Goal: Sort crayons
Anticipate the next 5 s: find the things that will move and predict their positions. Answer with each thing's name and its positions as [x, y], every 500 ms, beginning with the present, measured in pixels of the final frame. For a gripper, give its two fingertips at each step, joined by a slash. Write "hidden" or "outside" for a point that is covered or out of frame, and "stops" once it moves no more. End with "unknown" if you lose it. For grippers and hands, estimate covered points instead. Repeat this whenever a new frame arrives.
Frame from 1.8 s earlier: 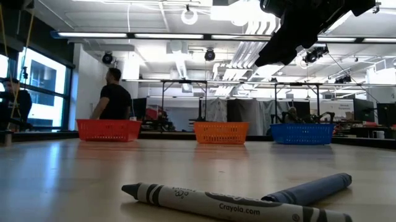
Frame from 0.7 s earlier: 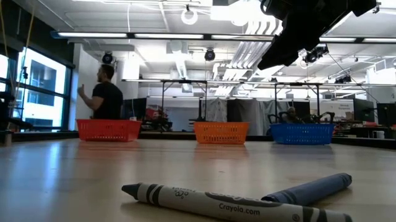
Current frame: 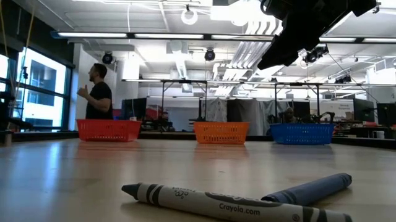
robot's left gripper: outside outside outside outside outside [73, 69]/[73, 69] [198, 9]/[198, 9] outside outside outside outside
robot's right gripper: [263, 62]/[259, 68] [263, 62]/[259, 68] [263, 62]/[259, 68] [263, 62]/[259, 68] [263, 61]/[259, 68] [257, 48]/[253, 57] outside outside outside outside outside

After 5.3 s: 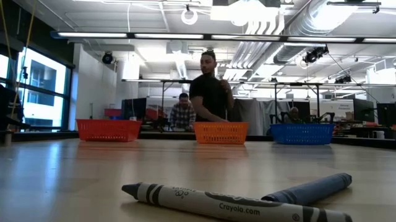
red crayon: hidden hidden [269, 31] [295, 78] [298, 117] hidden hidden hidden hidden hidden hidden
robot's left gripper: outside outside outside outside outside outside outside outside [229, 10]/[236, 3] [231, 7]/outside outside
robot's right gripper: outside outside [272, 22]/[272, 22] [292, 69]/[292, 69] [295, 109]/[295, 109] [291, 118]/[292, 118] [293, 122]/[297, 120] [290, 84]/[294, 87] [326, 21]/[320, 39] [364, 15]/[345, 43] outside/[359, 45]

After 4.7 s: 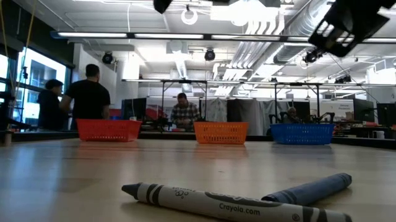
blue crayon: [308, 190] [308, 190] [308, 190] [308, 190] [294, 187] [277, 183] [293, 147] [282, 56] [273, 8] hidden [285, 1]
robot's right gripper: [387, 4]/[356, 36] outside/[365, 78] outside/[333, 123] outside/[331, 165] [341, 196]/[294, 184] [322, 205]/[300, 197] [341, 180]/[339, 180] [300, 55]/[300, 55] [277, 10]/[277, 10] outside outside

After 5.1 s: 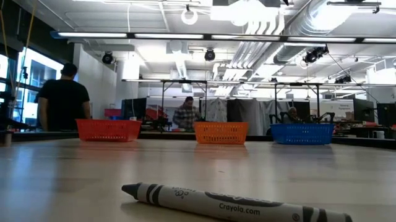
blue crayon: [285, 1] hidden hidden hidden hidden [251, 3] [228, 42] [214, 93] [216, 118] hidden hidden
robot's left gripper: outside outside outside outside outside outside [233, 37]/[233, 37] [213, 98]/[214, 98] [224, 111]/[225, 110] [227, 107]/[232, 104] [272, 3]/outside
robot's right gripper: outside outside outside outside outside outside [296, 9]/[294, 17] [298, 38]/[299, 41] [296, 45]/[297, 48] [299, 48]/[299, 50] [383, 65]/[372, 75]

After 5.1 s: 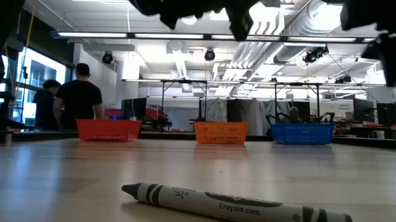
robot's right gripper: outside/[389, 85] outside outside outside outside outside outside outside outside outside outside

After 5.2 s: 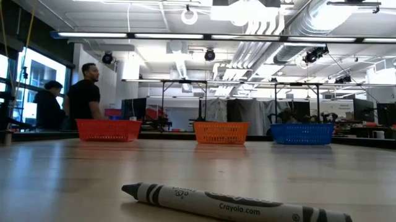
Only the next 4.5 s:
robot's left gripper: outside outside/[202, 1] outside outside outside outside outside outside outside outside
robot's right gripper: outside [298, 13]/[298, 13] outside outside outside outside outside outside outside outside

